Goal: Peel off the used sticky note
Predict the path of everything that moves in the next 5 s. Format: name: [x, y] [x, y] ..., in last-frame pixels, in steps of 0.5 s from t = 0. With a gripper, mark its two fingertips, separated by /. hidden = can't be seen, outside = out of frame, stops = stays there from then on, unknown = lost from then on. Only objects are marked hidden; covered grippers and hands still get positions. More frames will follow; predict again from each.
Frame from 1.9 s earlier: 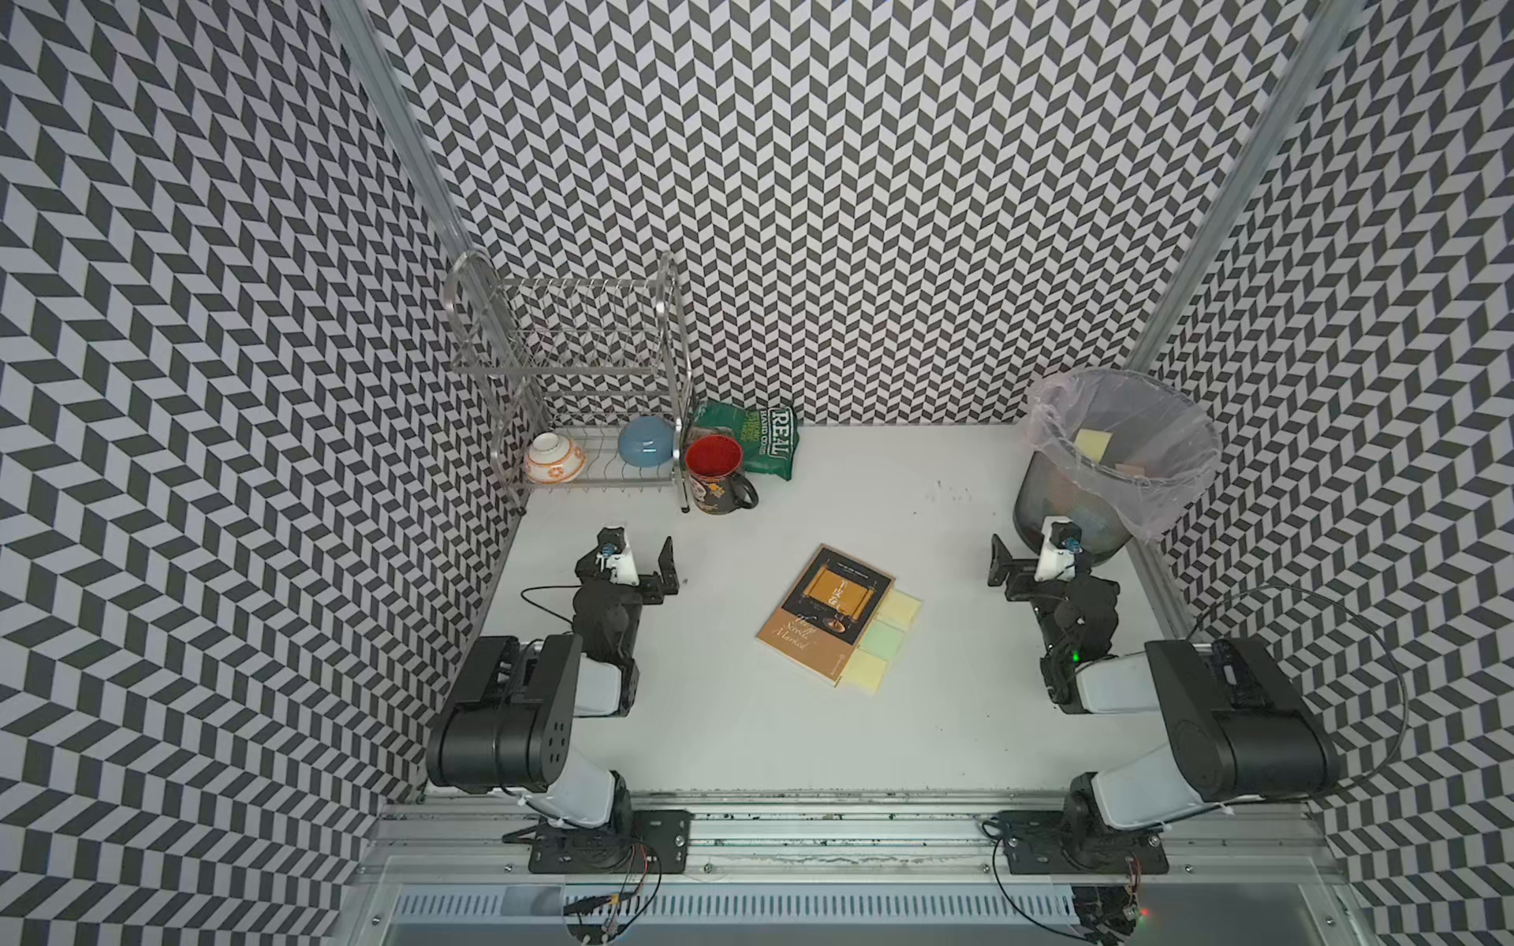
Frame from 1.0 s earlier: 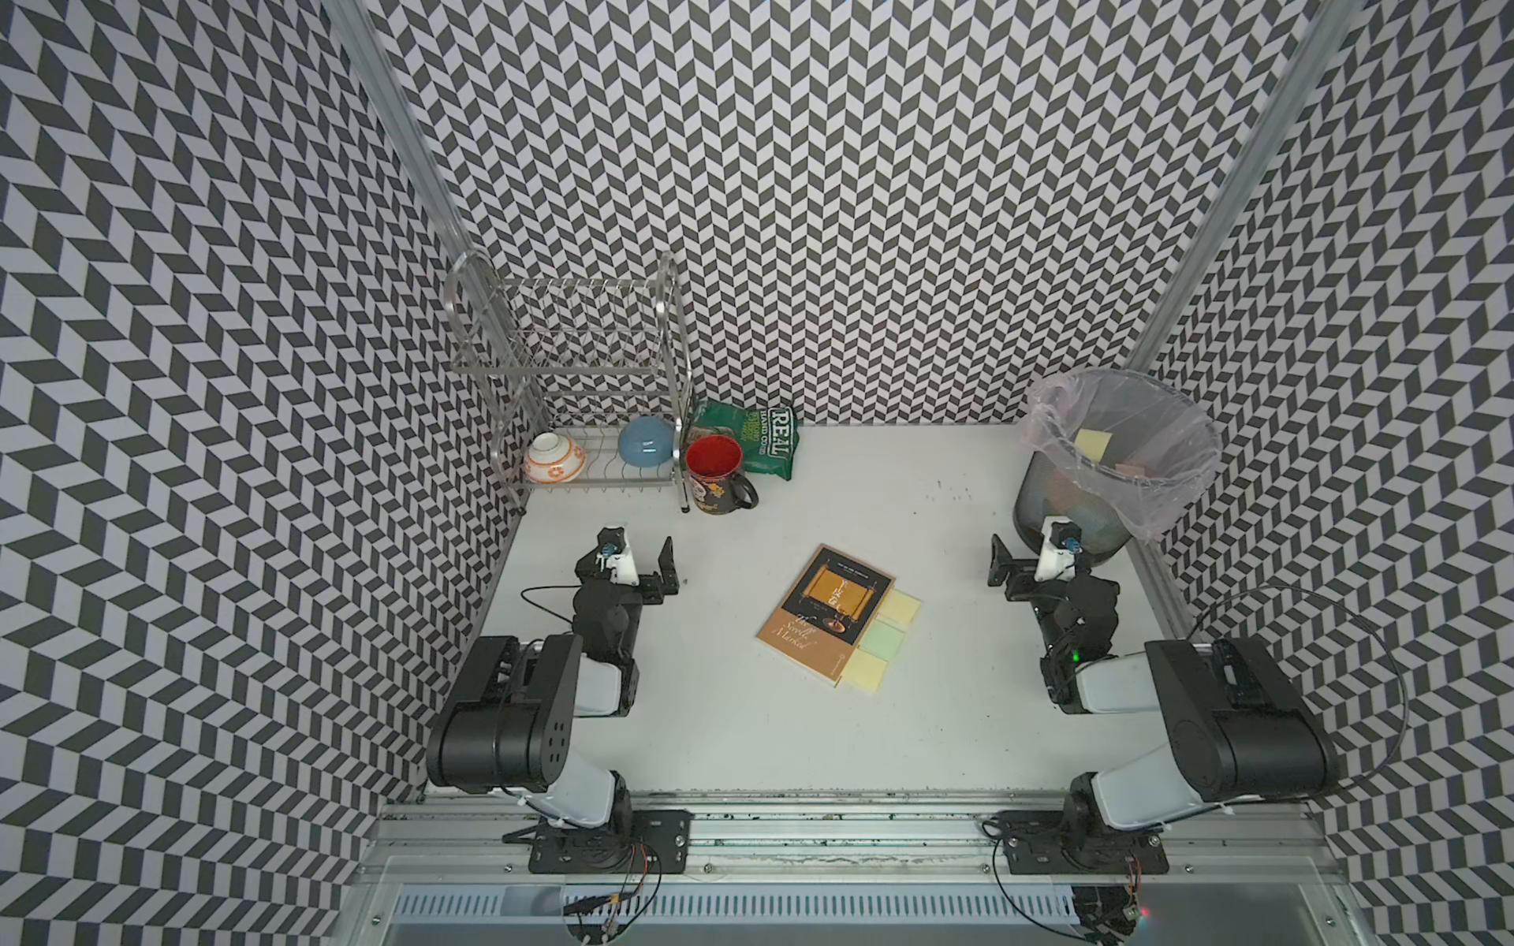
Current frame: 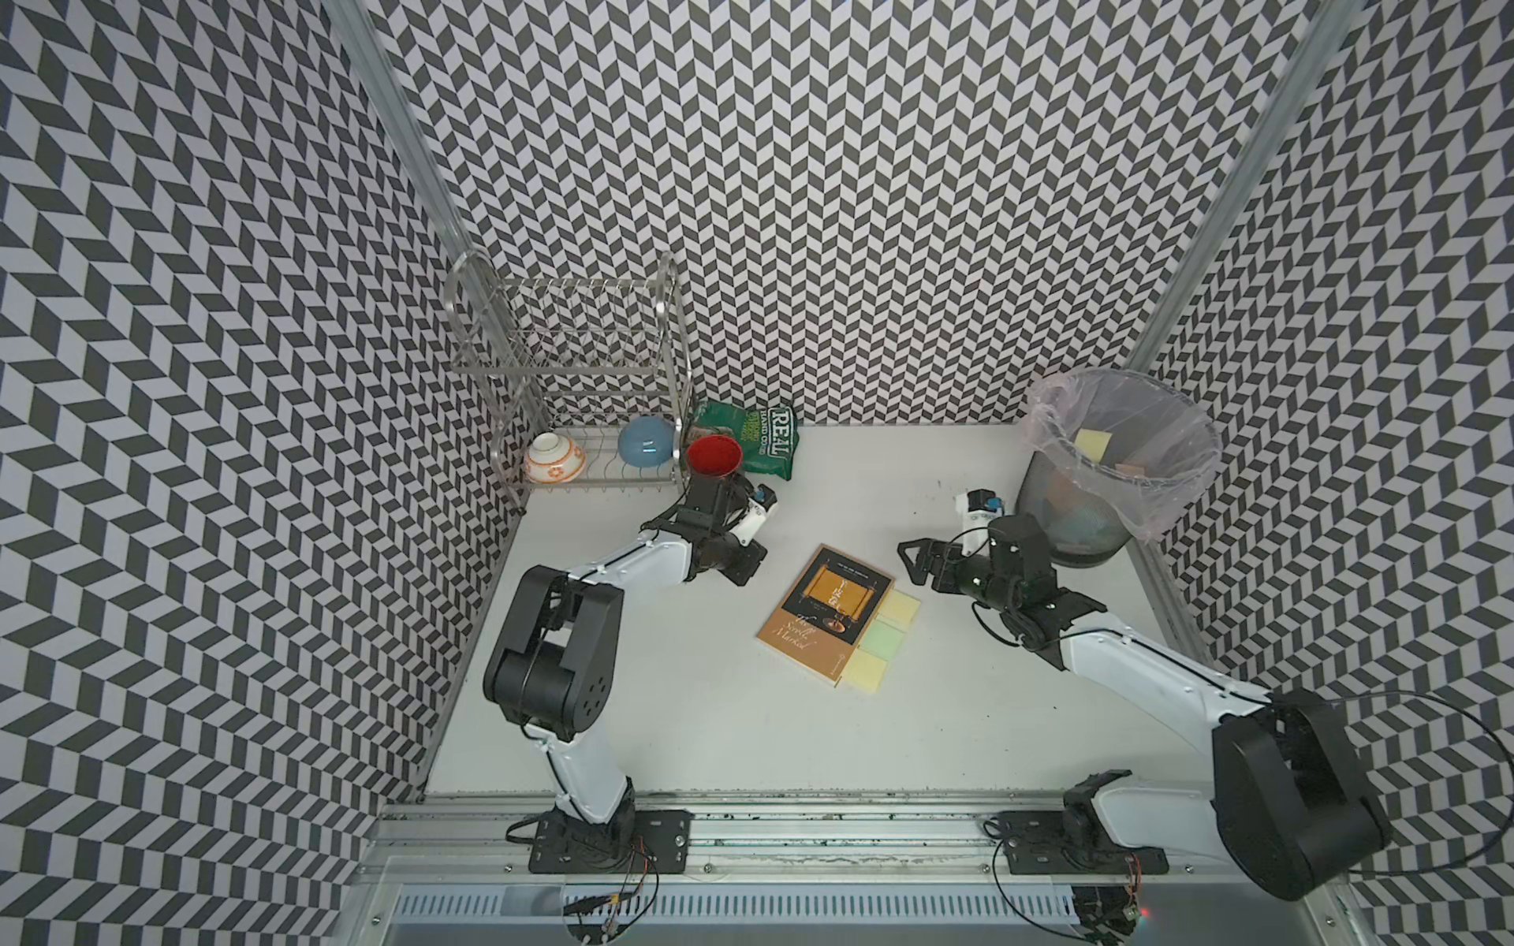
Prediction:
brown and black book: [826, 613] [826, 613] [829, 631] [833, 650] stops
robot's left gripper: [758, 554]/[759, 555] [776, 586]/[777, 587] [777, 628]/[778, 630] [772, 664]/[774, 668] [766, 615]/[787, 645] [782, 633]/[802, 667] stops
robot's right gripper: [901, 547]/[943, 553] [859, 543]/[893, 545] [821, 559]/[851, 558] [806, 588]/[837, 582] [848, 585]/[883, 583] [855, 612]/[891, 616] [851, 612]/[886, 618] [849, 617]/[884, 623] [844, 620]/[877, 625] stops

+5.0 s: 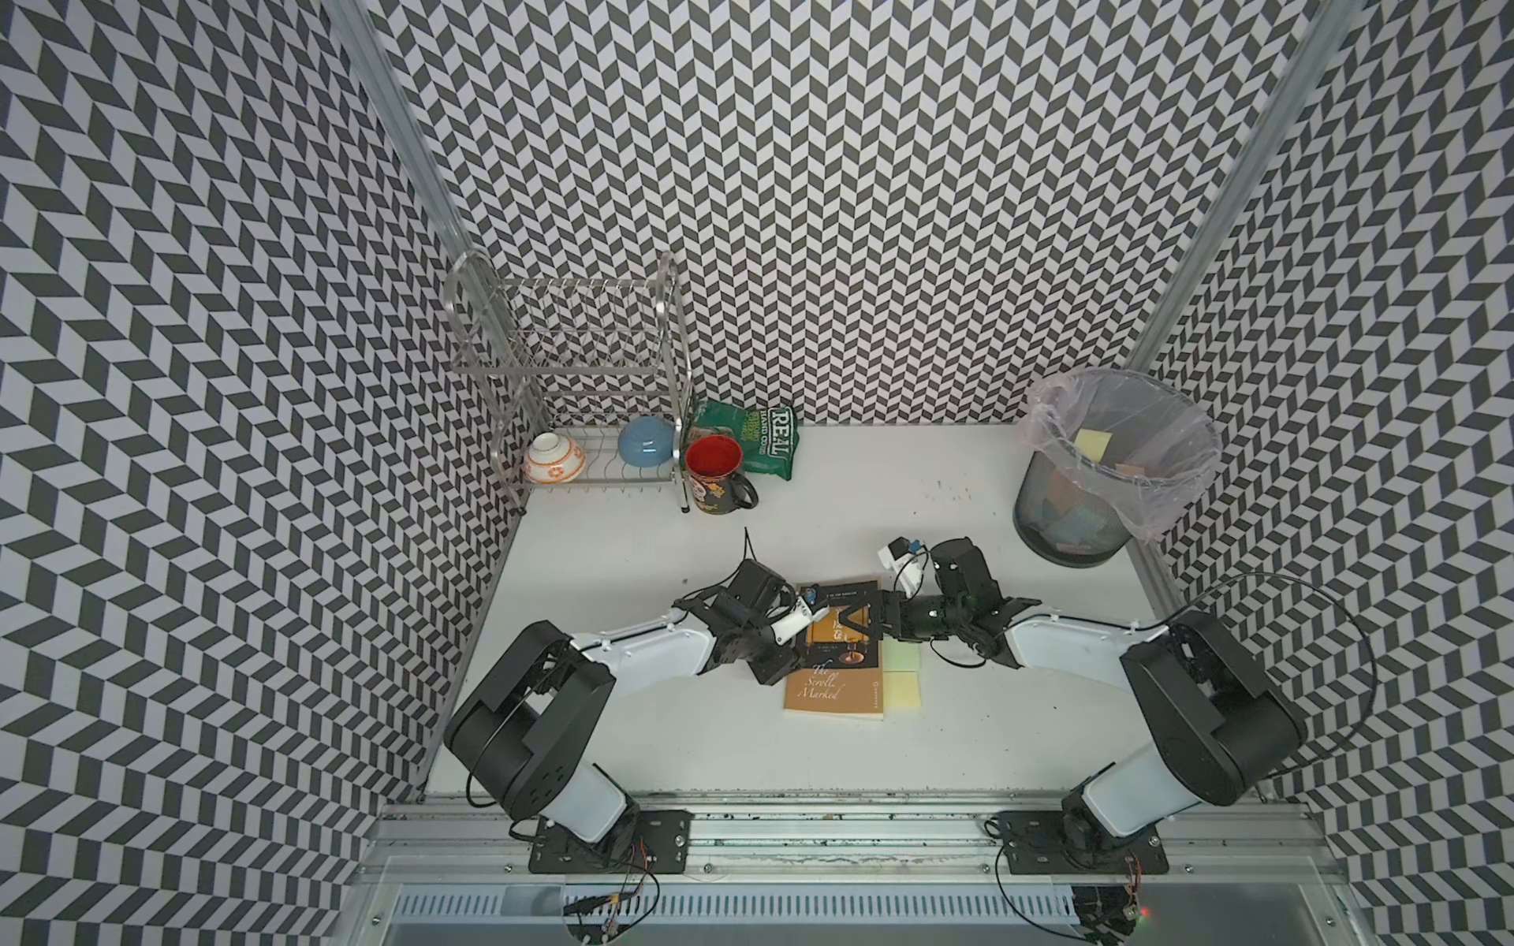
robot's left gripper: [783, 636]/[800, 663] [782, 634]/[799, 662] [781, 600]/[807, 655] [790, 635]/[811, 701] [808, 631]/[836, 695] [809, 626]/[842, 688] [801, 641]/[832, 705] [807, 630]/[841, 692] [797, 632]/[827, 683] [799, 643]/[813, 665] [794, 644]/[795, 645]
robot's right gripper: [839, 619]/[866, 623] [844, 629]/[857, 630] [839, 619]/[854, 625] [823, 610]/[839, 618] [816, 609]/[834, 618] [812, 604]/[831, 614] [810, 599]/[829, 611] stops

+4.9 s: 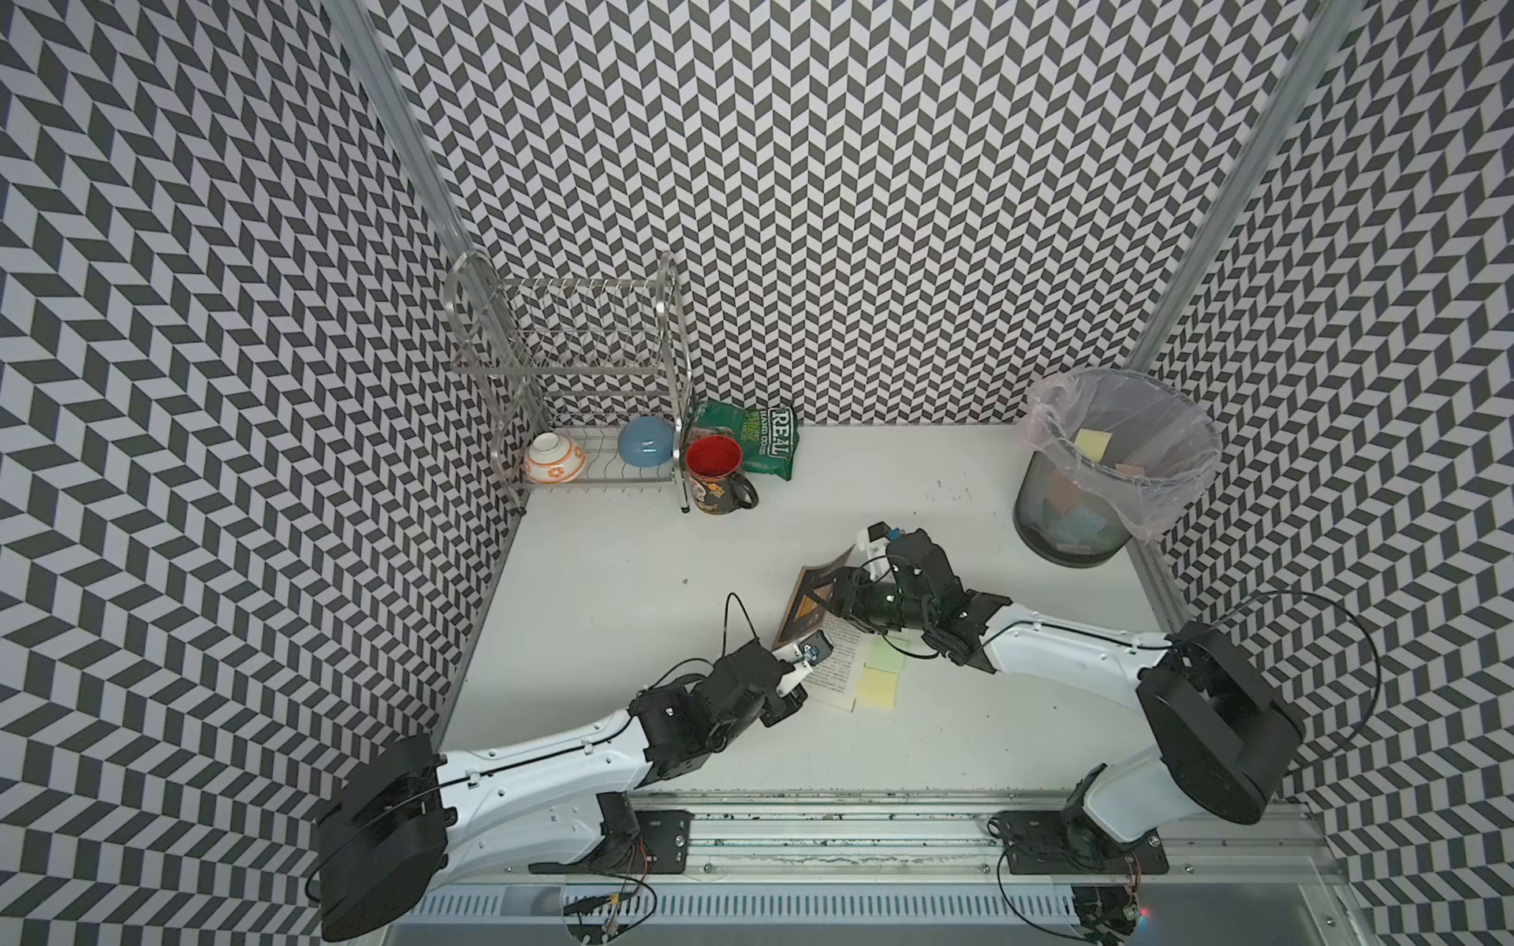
yellow sticky note: hidden hidden [871, 620] [870, 619] [871, 614] [887, 602] [940, 535] [1053, 408] [1145, 364] hidden hidden
robot's left gripper: [797, 648]/[798, 650] [767, 617]/[768, 618] [751, 602]/[752, 603] [753, 606]/[754, 607] [753, 606]/[754, 607] [753, 606]/[754, 607] [752, 605]/[753, 606] [752, 605]/[754, 606] [752, 604]/[753, 605] [752, 603]/[753, 604] [757, 606]/[764, 612]
robot's right gripper: [805, 591]/[824, 602] [823, 571]/[844, 582] [885, 612]/[906, 624] [879, 629]/[897, 643] [869, 626]/[875, 632] [892, 612]/[893, 613] [920, 568]/[922, 568] [1068, 401]/[1069, 403] [1117, 376]/[1132, 385] [1091, 378]/[1129, 398] [962, 474]/[993, 486]

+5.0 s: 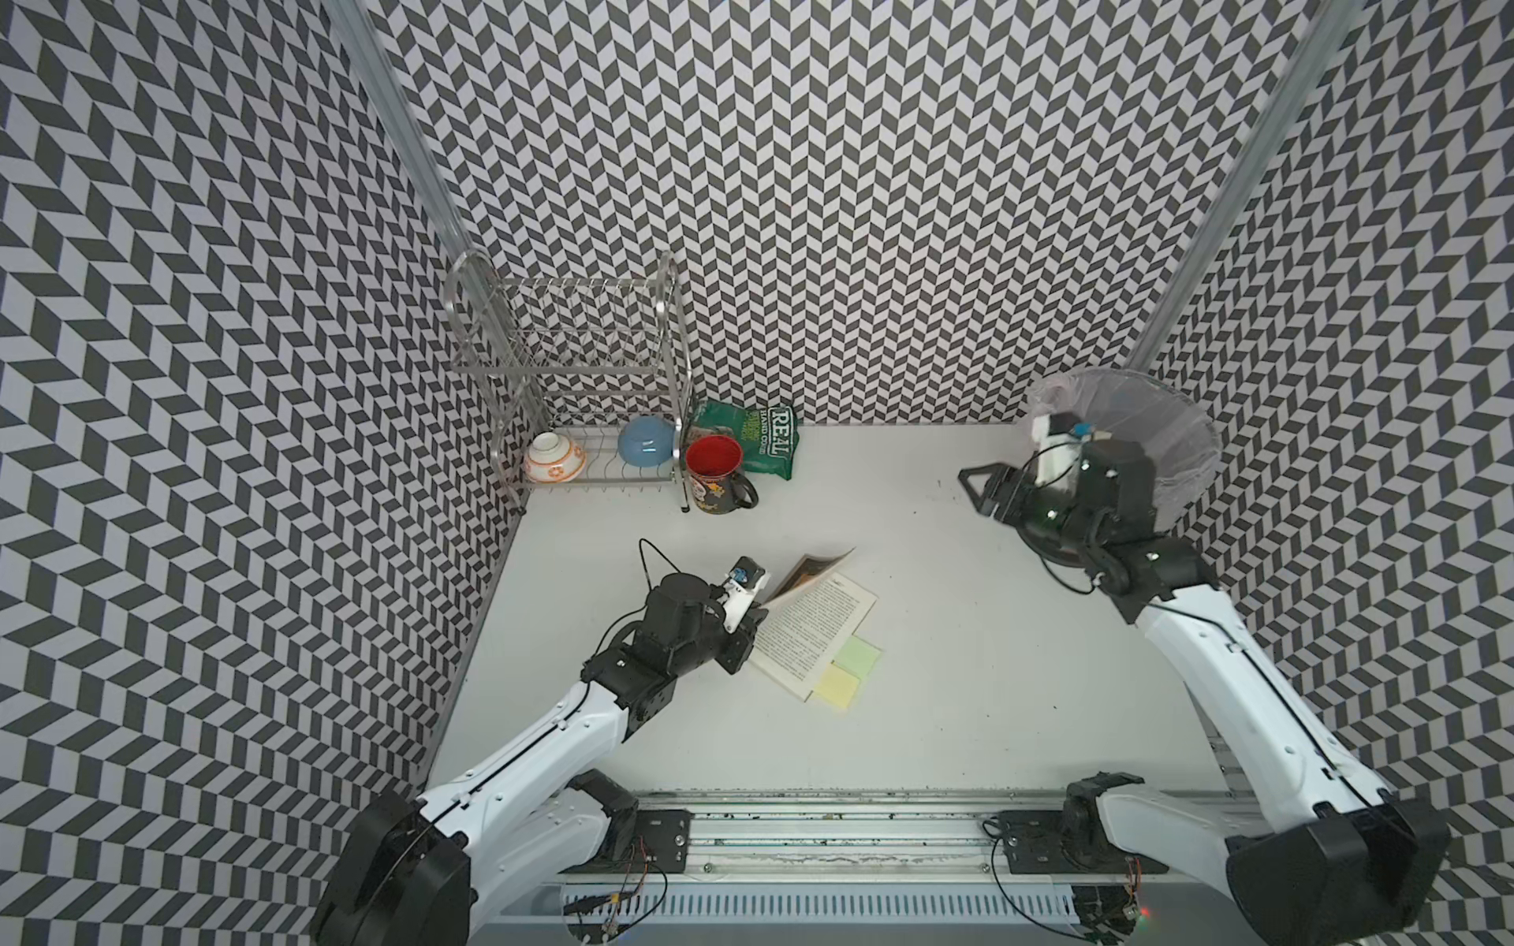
robot's left gripper: [757, 606]/[764, 612] [739, 543]/[771, 577] [722, 573]/[735, 582] [730, 592]/[745, 604] [733, 597]/[748, 609] stops
robot's right gripper: [962, 474]/[993, 486] [875, 614]/[901, 621] [832, 640]/[859, 652] [817, 643]/[845, 657] stops

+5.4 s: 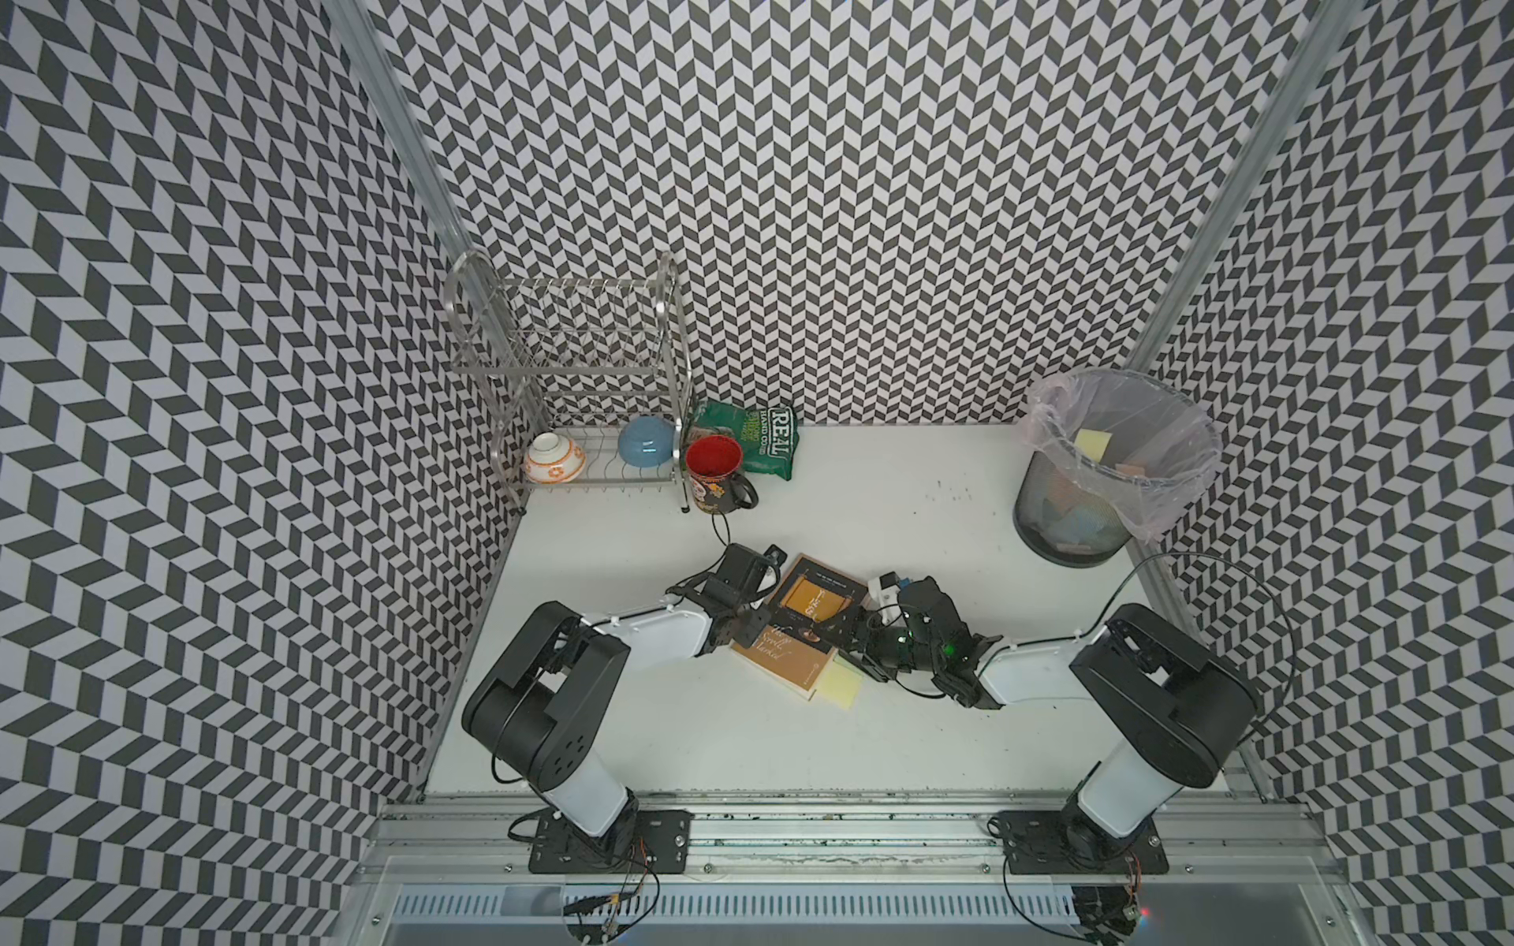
robot's right gripper: [813, 630]/[838, 652] [812, 626]/[837, 649] [811, 626]/[837, 648] [809, 625]/[836, 646] [808, 625]/[835, 645] [804, 618]/[830, 637] [793, 606]/[822, 621] [802, 613]/[835, 626] stops

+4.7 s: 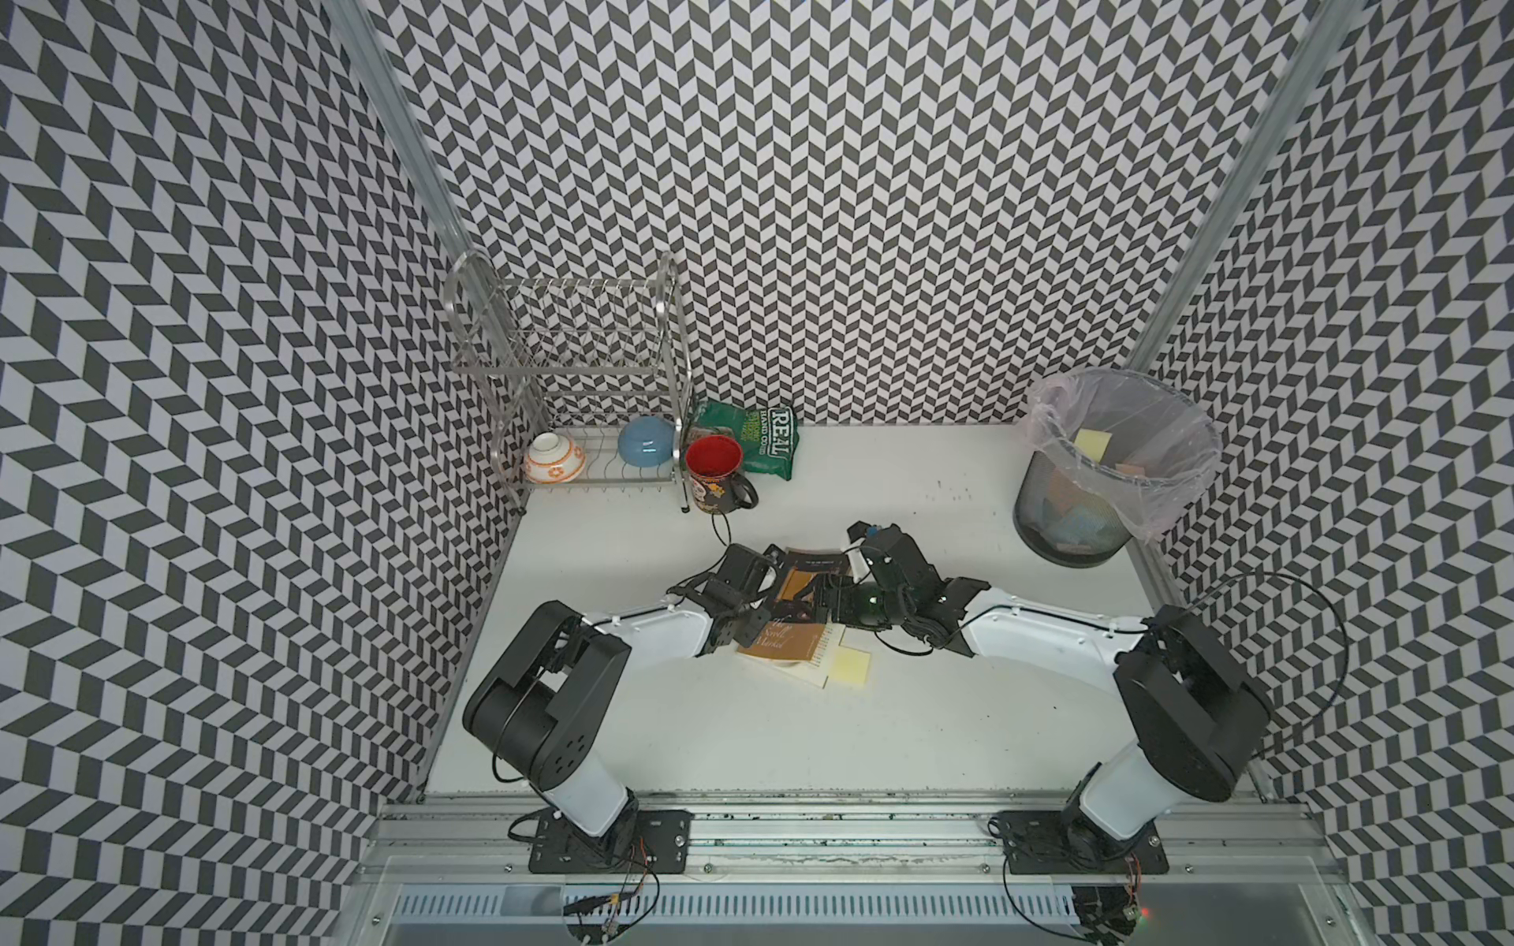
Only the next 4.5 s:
robot's right gripper: [794, 601]/[832, 608] [795, 612]/[835, 616] [784, 604]/[826, 606] [782, 605]/[826, 605] [784, 602]/[829, 602] [812, 627]/[852, 635] [813, 607]/[849, 629] stops

